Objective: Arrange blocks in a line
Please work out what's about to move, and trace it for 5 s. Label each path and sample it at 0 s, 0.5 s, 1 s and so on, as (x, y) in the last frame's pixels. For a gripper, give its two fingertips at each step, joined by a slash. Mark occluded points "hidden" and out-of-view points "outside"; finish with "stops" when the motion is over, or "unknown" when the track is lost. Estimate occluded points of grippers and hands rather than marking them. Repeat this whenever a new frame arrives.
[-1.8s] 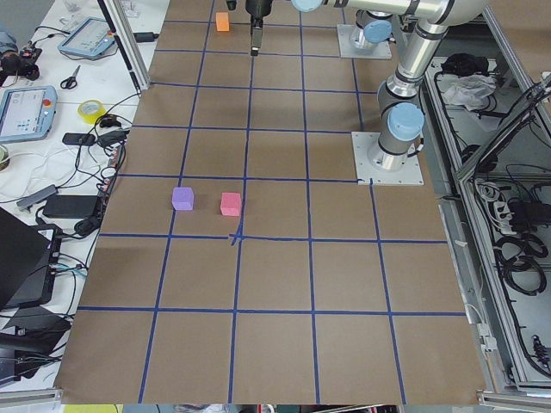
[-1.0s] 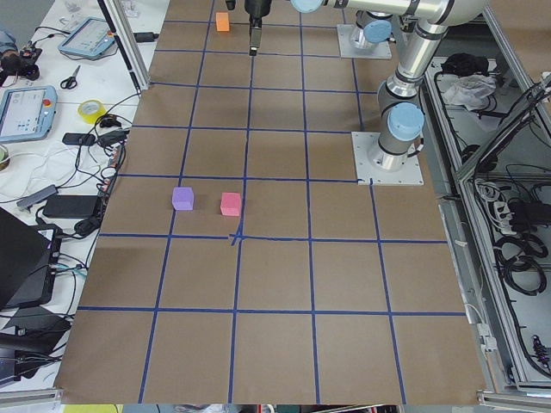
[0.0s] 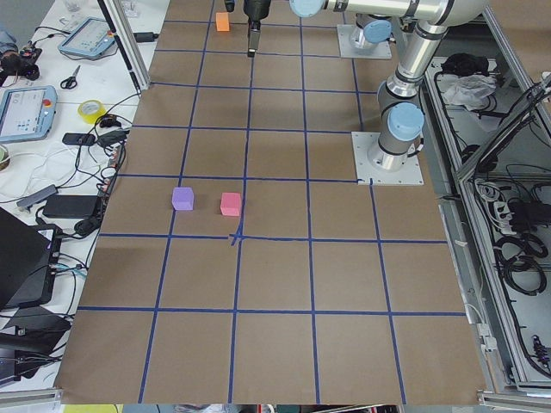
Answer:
robot's right gripper: outside outside outside outside (235, 5)/outside (229, 14)/(231, 4) (226, 21)/(227, 11) (226, 27)/(226, 17) (224, 28)/(224, 21) (221, 23)/(222, 17) (220, 34)/(222, 27)

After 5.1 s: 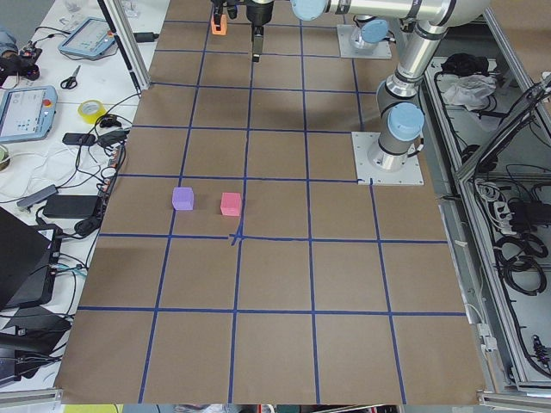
orange block: (219, 25) (222, 51) (225, 72) (225, 84) (225, 88) stops
robot's left gripper: (255, 62)/(254, 44) (254, 62)/(254, 44) (254, 62)/(254, 44) (254, 62)/(254, 44) (254, 62)/(254, 44) (254, 62)/(254, 45) (252, 60)/(252, 42) (242, 62)/(240, 43) (225, 71)/(224, 53) (221, 84)/(221, 67) (221, 94)/(221, 78)
robot's right gripper: (220, 38)/(222, 31) (225, 63)/(228, 56) (226, 83)/(229, 75) (226, 93)/(228, 85) (226, 96)/(228, 86) (224, 86)/(227, 74) (226, 49)/(228, 38) (241, 14)/(239, 2) (257, 7)/outside (260, 2)/outside outside

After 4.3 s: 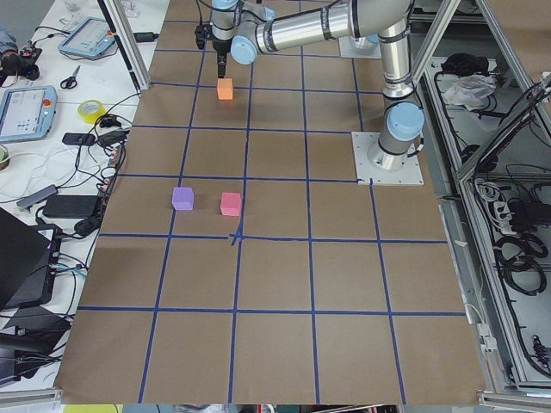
orange block: (225, 89) (225, 89) (225, 89) (223, 88) (219, 92) (205, 122) (195, 149) (199, 166) (203, 183) (205, 191) (206, 195)
robot's left gripper: (221, 78)/(221, 61) (221, 91)/(221, 75) (222, 96)/(222, 81) (223, 99)/(223, 88) (216, 97)/(216, 87) (198, 123)/(199, 112) (189, 162)/(191, 149) (191, 185)/(194, 171) (198, 195)/(200, 181) (200, 199)/(202, 185) (201, 203)/(203, 189)
robot's right gripper: (260, 5)/outside outside outside outside stops

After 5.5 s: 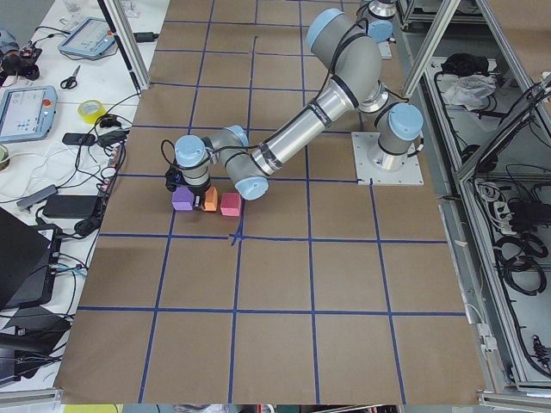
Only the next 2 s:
robot's left gripper: (203, 207)/(205, 194) (204, 210)/(206, 197) (205, 202)/(208, 181) (222, 156)/(225, 135) (259, 95)/(258, 75)

